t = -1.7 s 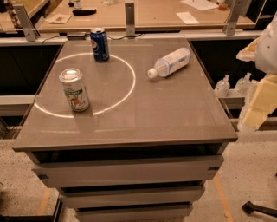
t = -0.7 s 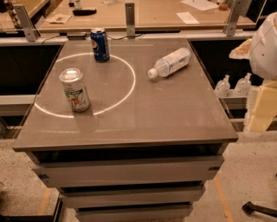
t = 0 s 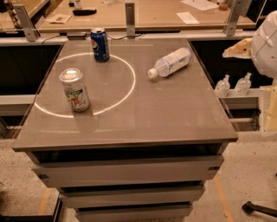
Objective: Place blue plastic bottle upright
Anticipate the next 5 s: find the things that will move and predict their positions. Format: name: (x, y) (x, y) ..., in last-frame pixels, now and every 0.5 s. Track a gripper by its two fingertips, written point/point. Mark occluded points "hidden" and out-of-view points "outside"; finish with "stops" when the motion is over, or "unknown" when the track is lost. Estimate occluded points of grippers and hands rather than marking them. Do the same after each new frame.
robot gripper: (223, 55)/(267, 135) (216, 54)/(261, 129) (207, 51)/(256, 117) (197, 46)/(253, 101) (193, 31)/(247, 81) (191, 9)/(240, 59) (184, 0)/(229, 47) (178, 3)/(219, 45) (177, 10)/(216, 51) (174, 16)/(210, 56) (168, 19)/(200, 60)

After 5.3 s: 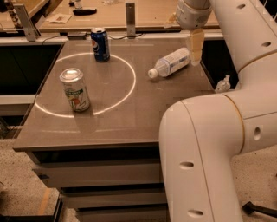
clear plastic bottle with blue-white label: (171, 62) (171, 62) (171, 62) (171, 62) (171, 62) (171, 62) (171, 62) (171, 62) (172, 63) (172, 62) (171, 56)
robot gripper: (164, 26)/(195, 65) (167, 31)/(197, 67) (167, 32)/(196, 67) (165, 31)/(194, 67) (161, 31)/(191, 67) (156, 36)/(188, 69) (151, 41)/(186, 71) (155, 48)/(187, 74) (161, 53)/(183, 70) (165, 55)/(180, 65) (164, 48)/(180, 59)

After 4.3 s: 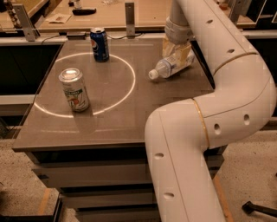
clear plastic bottle with blue-white label: (173, 64) (172, 58) (171, 52) (169, 46) (164, 41) (160, 36) (160, 33) (161, 32) (162, 37) (159, 42) (157, 47)
robot gripper: (165, 57)/(180, 66) (165, 50)/(180, 61) (164, 43)/(180, 56) (163, 36)/(178, 51) (161, 29)/(174, 47) (159, 21)/(169, 44) (161, 20)/(167, 43) (164, 23)/(167, 43) (166, 30)/(167, 47) (163, 36)/(165, 52) (161, 42)/(162, 57)

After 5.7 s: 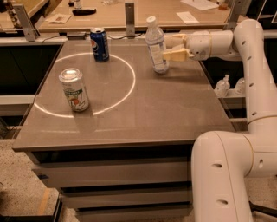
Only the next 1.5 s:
clear plastic bottle with blue-white label: (157, 46) (159, 45) (163, 42) (165, 41)
robot gripper: (161, 42)/(162, 56) (163, 42)/(165, 56) (167, 39)/(168, 53) (170, 39)/(171, 53)

